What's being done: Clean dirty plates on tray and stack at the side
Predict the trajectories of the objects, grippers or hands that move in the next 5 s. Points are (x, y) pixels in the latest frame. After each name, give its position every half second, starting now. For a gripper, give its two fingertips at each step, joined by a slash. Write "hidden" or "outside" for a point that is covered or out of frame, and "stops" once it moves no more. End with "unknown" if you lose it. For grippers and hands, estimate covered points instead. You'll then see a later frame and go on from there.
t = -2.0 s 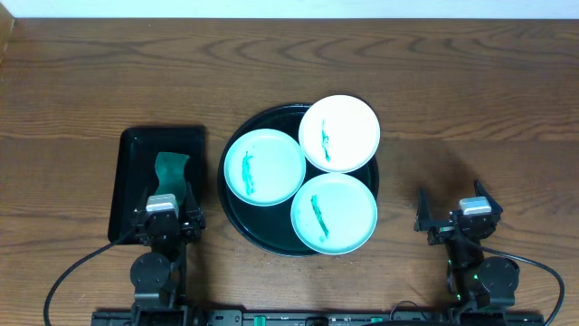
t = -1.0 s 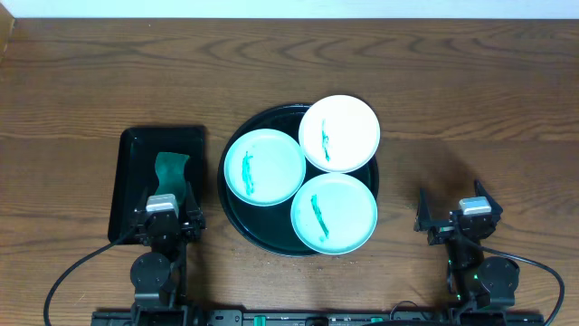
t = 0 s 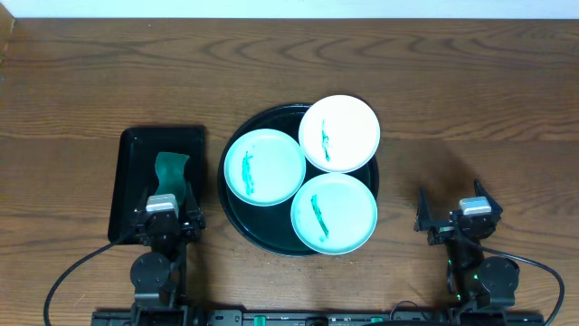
robot's left gripper: (151, 188)/(188, 184) (151, 188)/(188, 184) (151, 188)/(188, 184) (151, 188)/(188, 184) (155, 190)/(192, 187) (156, 168)/(193, 168) (161, 159)/(198, 161) (175, 153)/(210, 156) (187, 154)/(220, 156) (187, 157)/(220, 158) (183, 150)/(216, 149)
robot's right gripper: (422, 187)/(473, 181) (422, 187)/(473, 181) (422, 187)/(473, 181) (422, 187)/(473, 181) (419, 187)/(471, 180) (424, 184)/(479, 175) (416, 160)/(466, 146) (403, 149)/(447, 139) (399, 147)/(441, 137) (402, 144)/(443, 141) (404, 147)/(444, 147)

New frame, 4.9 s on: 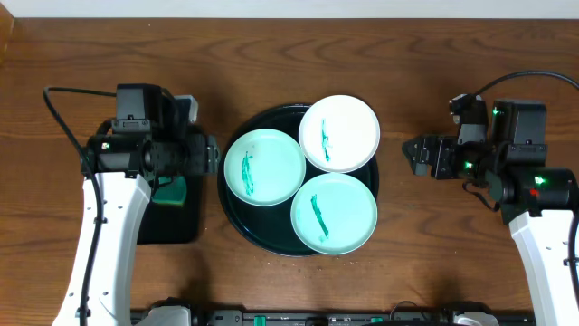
robot's left gripper: (185, 151)/(217, 151) (164, 147)/(198, 142) (140, 138)/(176, 128) (137, 153)/(172, 143) (142, 159)/(176, 149) (142, 158)/(176, 149) (141, 158)/(175, 148) (152, 166)/(182, 159) (159, 178)/(177, 174) (164, 179)/(179, 176) (172, 179)/(174, 178)
robot's right gripper: (404, 146)/(444, 146) (393, 146)/(432, 147) (337, 134)/(370, 131) (308, 131)/(332, 130) (300, 161)/(308, 160) (303, 168)/(307, 167) stops

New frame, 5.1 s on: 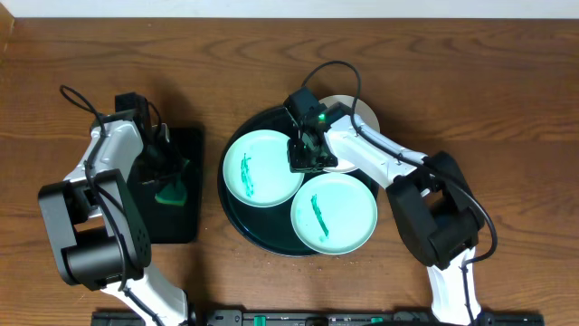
green sponge: (172, 180) (167, 156) (161, 156) (215, 163) (245, 173) (252, 174) (244, 168) (235, 156) (226, 143) (187, 136) (146, 141)
mint green plate: (264, 168) (263, 168) (262, 171) (262, 171) (262, 171) (262, 171) (262, 171) (262, 171) (261, 170) (263, 162) (265, 148)
robot's left gripper: (172, 179)/(174, 179) (164, 151)/(166, 150) (158, 152)/(160, 152) (220, 148)/(222, 147) (242, 171)/(244, 170) (263, 171)/(265, 170) (234, 171)/(235, 171) (258, 169)/(259, 168) (224, 141)/(226, 141) (161, 130)/(163, 129) (131, 139)/(133, 137)
robot's right gripper: (303, 167)/(303, 167) (302, 166)/(302, 166) (301, 167)/(301, 167) (301, 166)/(301, 166) (301, 166)/(301, 166) (301, 166)/(301, 166) (300, 166)/(300, 166) (300, 166)/(300, 166) (301, 166)/(301, 166) (300, 161)/(300, 161) (295, 139)/(295, 139)

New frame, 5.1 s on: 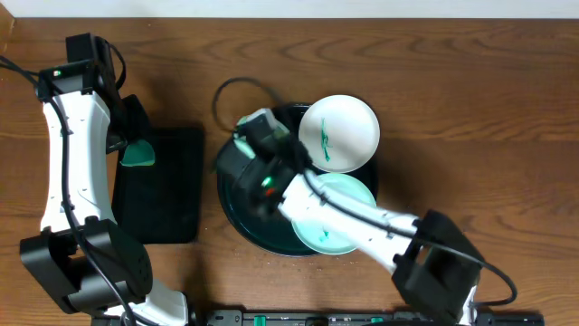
green sponge: (138, 142) (138, 142) (138, 142) (138, 142) (138, 141) (137, 141) (137, 140) (158, 140) (220, 151) (250, 166) (263, 174)
mint green plate: (266, 145) (271, 147) (278, 148) (261, 188) (263, 188) (262, 185) (261, 182) (263, 163) stops
robot's left gripper: (131, 138)/(133, 137) (131, 138)/(133, 137) (131, 138)/(133, 137) (130, 138)/(132, 137) (130, 137)/(132, 136) (129, 136)/(132, 135) (129, 135)/(131, 134) (145, 132)/(147, 131) (221, 147)/(223, 146) (247, 171)/(249, 170) (267, 176)/(269, 176)
robot's right gripper: (295, 136)/(295, 136) (293, 130)/(293, 130) (306, 139)/(306, 139) (293, 172)/(297, 170) (286, 154)/(302, 145) (281, 158)/(290, 149) (284, 153)/(284, 153) (299, 142)/(299, 142) (298, 149)/(298, 149) stops

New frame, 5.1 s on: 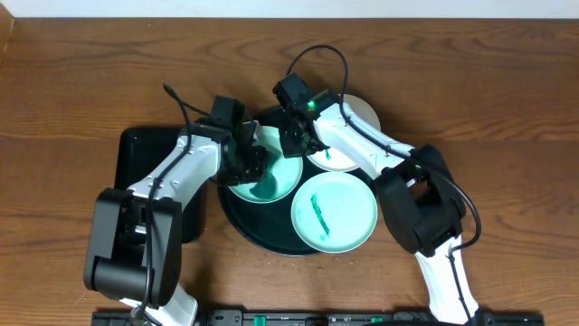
green sponge: (265, 176) (241, 169) (208, 165) (173, 163) stops
mint green plate: (263, 165) (260, 163) (258, 164) (257, 167) (264, 150) (271, 133) (280, 124) (326, 118) (441, 117) (432, 152) (428, 160)
mint green plate: (334, 213) (323, 217) stops
robot's left gripper: (262, 174)/(264, 173) (228, 168)/(230, 168) (192, 146)/(194, 145) (157, 155)/(159, 155) stops
robot's right gripper: (297, 149)/(297, 149) (295, 151)/(295, 151) (292, 162)/(296, 161) (295, 160)/(295, 160) (304, 122)/(304, 122) (295, 118)/(295, 118) (309, 115)/(309, 115) (363, 104)/(363, 104) (491, 131)/(491, 131) (469, 169)/(471, 170) (428, 170)/(442, 177)

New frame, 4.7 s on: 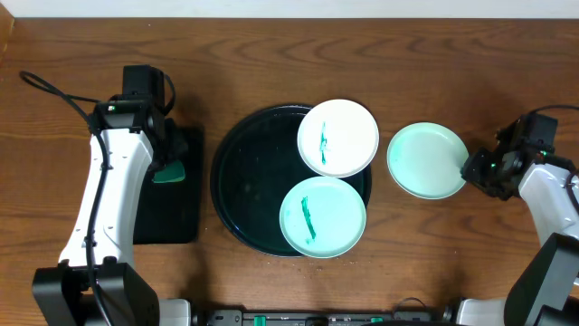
green sponge: (169, 161) (169, 161) (172, 162) (175, 162) (178, 163) (226, 181) (247, 191) (245, 193) (244, 194) (262, 195) (263, 189)
mint green plate: (323, 217) (323, 217) (305, 211) (288, 205) (271, 199) (267, 195) stops
robot's left gripper: (160, 155)/(162, 154) (160, 155)/(162, 154) (160, 156)/(162, 155) (160, 158)/(163, 157) (174, 157)/(177, 156) (240, 167)/(242, 167) (248, 188)/(250, 188) (266, 192)/(267, 192) (234, 194)/(236, 193) (254, 193)/(256, 193) (265, 188)/(267, 187)
robot's right gripper: (462, 170)/(474, 178) (387, 180)/(403, 184) (361, 210)/(362, 210) (324, 181)/(324, 181) (309, 191)/(309, 191) (305, 188)/(305, 188) stops

